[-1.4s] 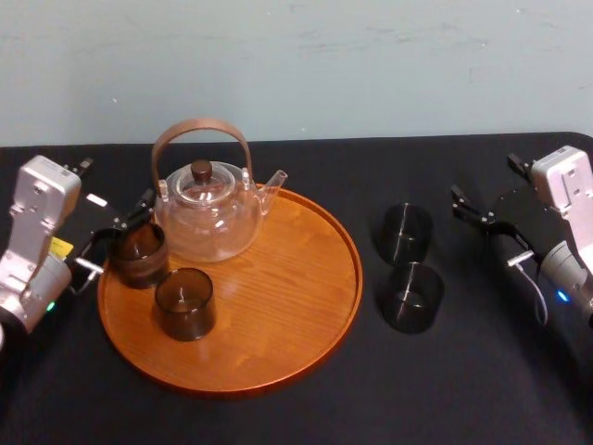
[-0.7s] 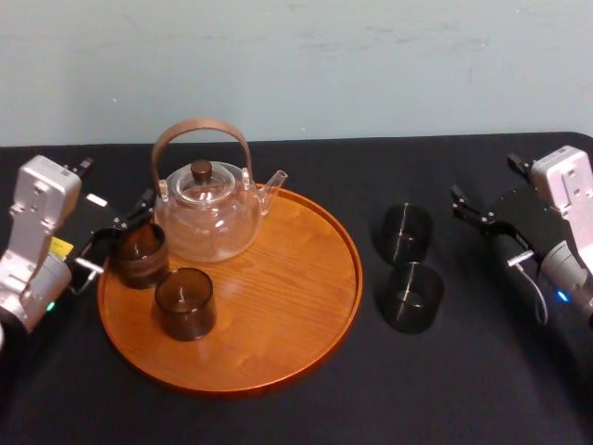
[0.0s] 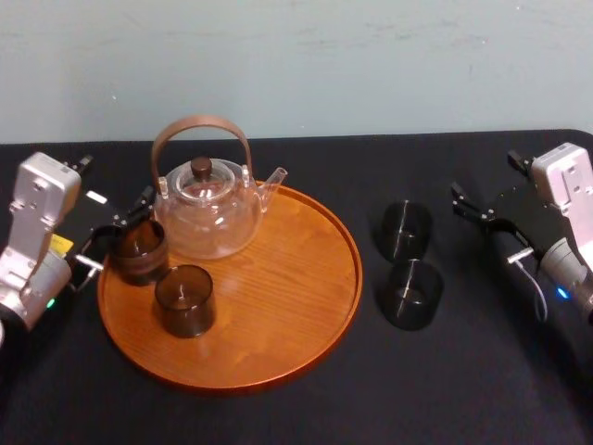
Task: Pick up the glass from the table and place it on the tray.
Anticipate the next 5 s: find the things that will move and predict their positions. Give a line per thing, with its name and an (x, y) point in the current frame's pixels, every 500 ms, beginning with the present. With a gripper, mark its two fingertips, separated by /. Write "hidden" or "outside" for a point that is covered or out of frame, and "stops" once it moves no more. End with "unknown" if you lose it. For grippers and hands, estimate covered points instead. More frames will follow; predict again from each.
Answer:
robot's right gripper: (457, 180)/(510, 152) (457, 180)/(510, 153) (461, 201)/(515, 171) (466, 234)/(522, 197) (438, 293)/(489, 253) (422, 320)/(471, 281) (427, 319)/(476, 284) (421, 311)/(469, 278) (402, 307)/(447, 275) (393, 303)/(436, 271) (387, 293)/(430, 262)

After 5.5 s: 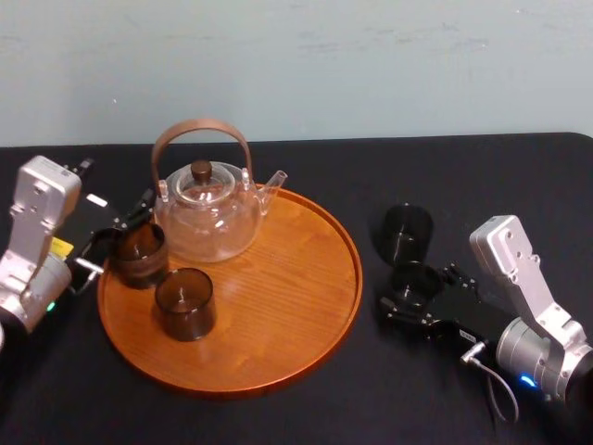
smoky glass cup: (412, 296) (412, 296) (413, 294) (413, 292) (413, 292) (413, 292) (409, 281) (389, 277) (360, 280) (331, 287) (301, 295)
robot's right gripper: (384, 293)/(427, 262) (385, 293)/(427, 262) (385, 293)/(428, 262) (386, 291)/(426, 262) (386, 291)/(425, 263) (386, 291)/(425, 263) (380, 283)/(419, 252) (358, 282)/(397, 247) (332, 284)/(369, 247) (300, 291)/(336, 252) (267, 302)/(302, 259)

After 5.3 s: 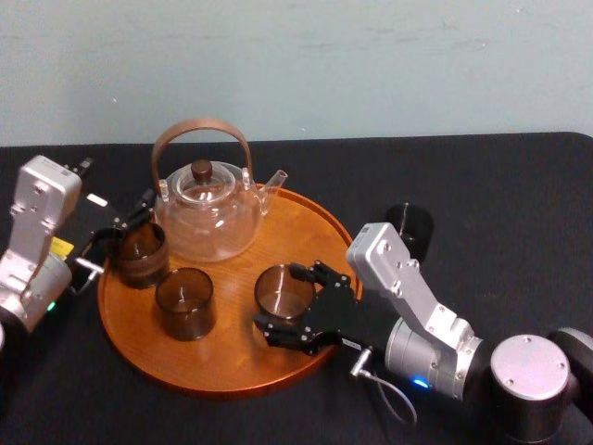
smoky glass cup: (284, 299) (279, 307) (277, 315) (274, 319) stops
robot's right gripper: (254, 307)/(289, 264) (249, 316)/(283, 274) (249, 320)/(283, 278) (248, 321)/(285, 275) (267, 271)/(308, 222) (353, 244)/(400, 205) (437, 232)/(488, 203) (438, 243)/(487, 218) (407, 248)/(452, 221) (395, 239)/(439, 213) (387, 236)/(430, 210)

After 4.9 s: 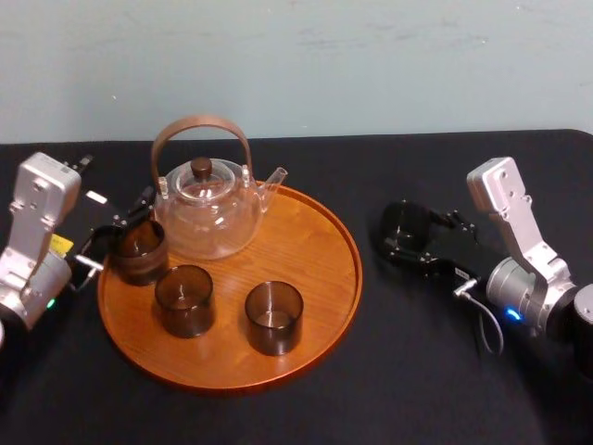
smoky glass cup: (406, 233) (406, 233) (406, 233) (406, 233) (406, 233) (395, 217) (351, 206) (307, 216) (296, 232) (298, 239) (298, 239)
robot's right gripper: (388, 237)/(431, 211) (384, 230)/(427, 205) (384, 229)/(427, 204) (386, 228)/(425, 205) (386, 228)/(425, 205) (380, 211)/(419, 187) (329, 200)/(367, 169) (278, 217)/(313, 185) (278, 239)/(312, 207) (279, 241)/(314, 208) (282, 222)/(321, 187)

